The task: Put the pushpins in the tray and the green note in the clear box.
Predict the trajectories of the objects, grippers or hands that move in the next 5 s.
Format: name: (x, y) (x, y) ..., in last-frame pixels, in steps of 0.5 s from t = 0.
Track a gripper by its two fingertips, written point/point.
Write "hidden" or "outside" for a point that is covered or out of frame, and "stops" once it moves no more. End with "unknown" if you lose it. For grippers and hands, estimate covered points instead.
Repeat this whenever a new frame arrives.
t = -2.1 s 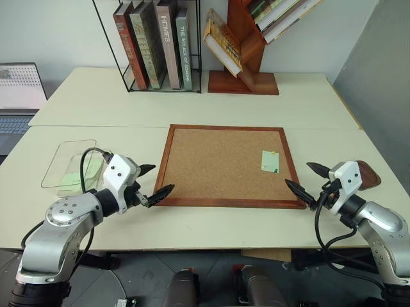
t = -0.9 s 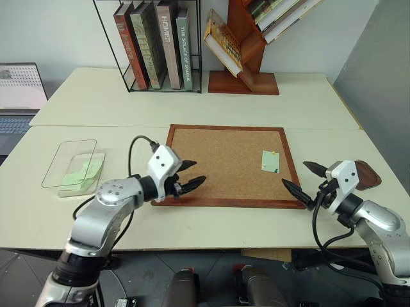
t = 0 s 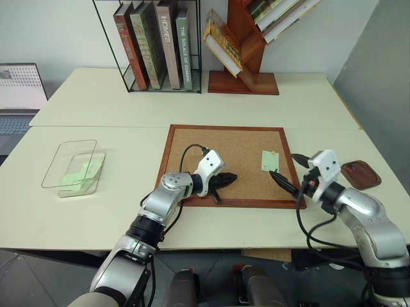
yellow pushpin: (274, 152) (272, 152) (270, 152) hidden hidden hidden hidden hidden (363, 175) stops
right gripper: (269, 171)/(291, 155) (266, 157)/(286, 148) (268, 153)/(277, 148) (268, 153)/(270, 151) (270, 139)/(272, 136) (340, 153)/(343, 151) (354, 169)/(359, 166) (343, 175)/(351, 169) (287, 171)/(303, 160) (271, 173)/(282, 165) (270, 171)/(274, 168)

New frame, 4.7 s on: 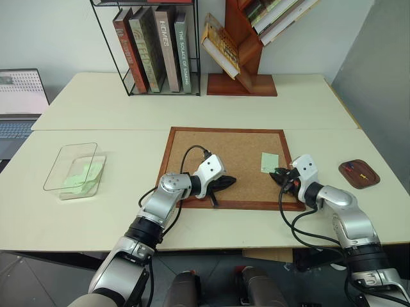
green pushpin: (274, 172) hidden hidden hidden hidden hidden (360, 172) stops
green note: (269, 163) (269, 163) (270, 164) (270, 164) (270, 164) (270, 164) (270, 164) (270, 163) (269, 161) (268, 156) (265, 156)
left gripper: (236, 178)/(236, 180) (236, 178)/(236, 180) (237, 179)/(237, 181) (237, 179)/(237, 181) (236, 179)/(236, 181) (237, 179)/(237, 181) (237, 179)/(237, 180) (237, 178)/(237, 180) (236, 178)/(236, 180) (236, 178)/(236, 180) (227, 168)/(231, 178)
right gripper: (269, 173)/(275, 169) (271, 169)/(273, 167) (311, 155)/(313, 153) (340, 161)/(342, 159) (352, 171)/(356, 167) (322, 170)/(329, 164) (269, 167)/(280, 158) (260, 167)/(267, 162) (260, 165)/(263, 162) (261, 157)/(263, 154) (258, 158)/(259, 155)

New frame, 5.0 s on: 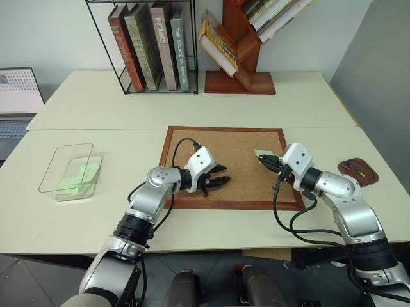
green note: (265, 156) (257, 159) (252, 159) hidden hidden (252, 164) (242, 168) (243, 168) (196, 155) (139, 139) (78, 132)
left gripper: (227, 168)/(231, 178) (238, 150)/(241, 173) (249, 148)/(251, 167) (250, 159)/(250, 164) (250, 163)/(250, 165) (249, 166)/(250, 168) (239, 168)/(240, 170) (240, 168)/(241, 170) (195, 157)/(196, 159) (139, 143)/(141, 144) (78, 137)/(81, 139)
right gripper: (258, 158)/(259, 155) (252, 161)/(253, 158) (249, 159)/(250, 157) (247, 159)/(248, 156) (259, 150)/(260, 148) (274, 140)/(276, 138) (350, 163)/(352, 161) (351, 174)/(356, 170) (310, 173)/(316, 164) (259, 169)/(265, 154) (215, 169)/(222, 149)

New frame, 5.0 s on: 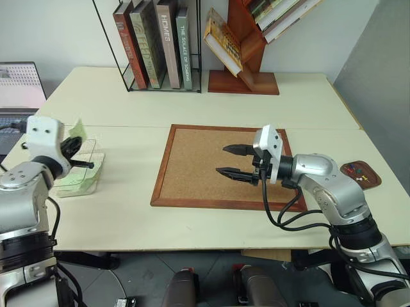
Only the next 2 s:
green note: (78, 132) (78, 161) hidden hidden (79, 169)
left gripper: (78, 137)/(81, 139) (69, 156)/(73, 157) (79, 146)/(94, 148) (107, 136)/(130, 140) (168, 147)/(184, 160)
right gripper: (215, 169)/(222, 149) (213, 170)/(220, 150) (216, 165)/(223, 146) (229, 162)/(237, 144) (264, 172)/(275, 157)

